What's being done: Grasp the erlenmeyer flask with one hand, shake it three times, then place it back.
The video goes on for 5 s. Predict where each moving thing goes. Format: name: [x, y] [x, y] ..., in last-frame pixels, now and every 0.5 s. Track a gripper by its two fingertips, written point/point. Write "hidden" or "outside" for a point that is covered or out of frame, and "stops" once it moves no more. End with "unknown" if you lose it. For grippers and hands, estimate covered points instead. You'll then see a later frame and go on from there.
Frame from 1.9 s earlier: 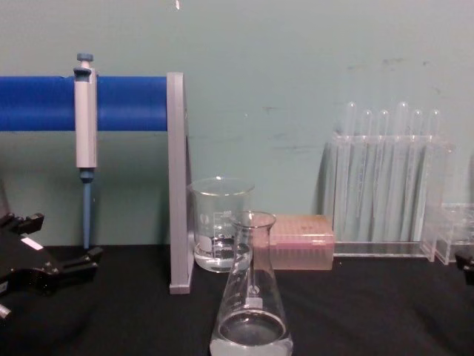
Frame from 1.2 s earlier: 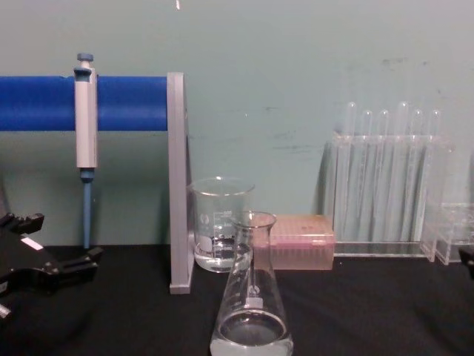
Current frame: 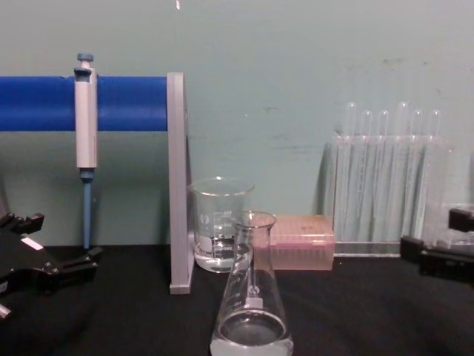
robot's right gripper: [407, 243]/[455, 215] [359, 252]/[400, 220] [319, 260]/[354, 226] [285, 255]/[318, 223] [260, 254]/[293, 222] [242, 256]/[277, 224] [226, 258]/[262, 226] [218, 259]/[256, 228] [216, 258]/[255, 226] [216, 258]/[254, 227] [224, 251]/[246, 233]

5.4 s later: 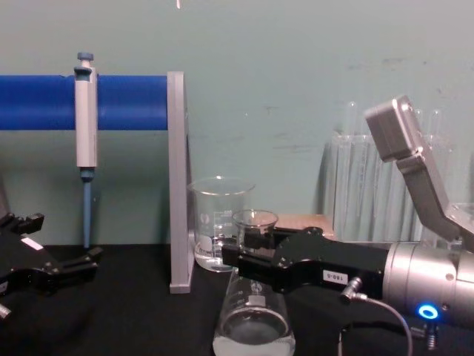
glass erlenmeyer flask: [254, 297] [255, 296] [256, 282] [270, 266] [284, 250] [293, 241] [277, 246] [260, 255] [284, 240] [360, 226] [409, 225]
robot's right gripper: [227, 249]/[244, 235] [227, 249]/[244, 235] [230, 233]/[248, 220] [243, 198]/[262, 187] [265, 183]/[286, 173] [270, 182]/[292, 173] [258, 183]/[280, 173] [227, 196]/[250, 183] [252, 181]/[277, 169] [340, 162]/[367, 155] [408, 165]/[437, 160]

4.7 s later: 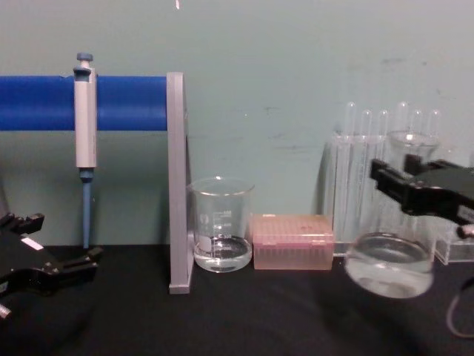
glass erlenmeyer flask: [397, 224] [418, 225] [351, 235] [281, 256] [258, 268] [307, 245] [373, 229] [404, 226] [385, 229] [367, 232] [333, 238]
robot's right gripper: [377, 164]/[405, 159] [401, 166]/[430, 161] [331, 174]/[357, 166] [255, 193]/[280, 181] [225, 205]/[250, 190] [275, 186]/[300, 173] [351, 168]/[377, 158] [403, 168]/[431, 160] [407, 167]/[434, 160] [354, 173]/[380, 164] [292, 181]/[317, 170]

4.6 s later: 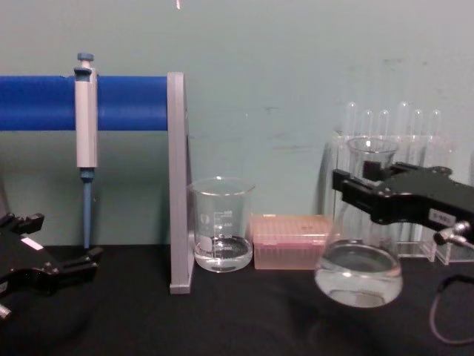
glass erlenmeyer flask: [363, 232] [325, 239] [287, 246] [286, 251] [283, 266] [280, 276] [277, 287] [274, 296] [273, 303] stops
robot's right gripper: [341, 174]/[366, 165] [283, 183]/[308, 171] [260, 186]/[283, 174] [258, 192]/[280, 179] [256, 209]/[275, 196] [252, 224]/[270, 211] [248, 239]/[266, 225] [244, 250]/[262, 235] [242, 255]/[260, 241] stops

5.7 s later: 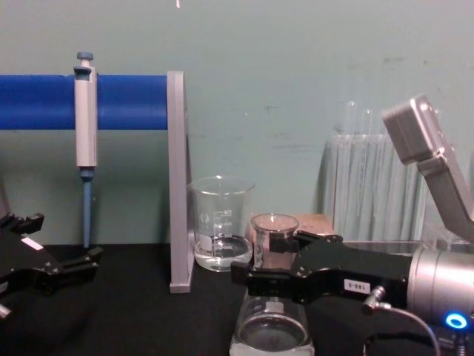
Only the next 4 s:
robot's right gripper: [235, 267]/[270, 238] [233, 268]/[273, 235] [235, 264]/[275, 232] [243, 270]/[283, 237] [275, 268]/[315, 237] [320, 253]/[362, 227] [353, 222]/[402, 202] [379, 232]/[432, 218] [385, 246]/[439, 234]

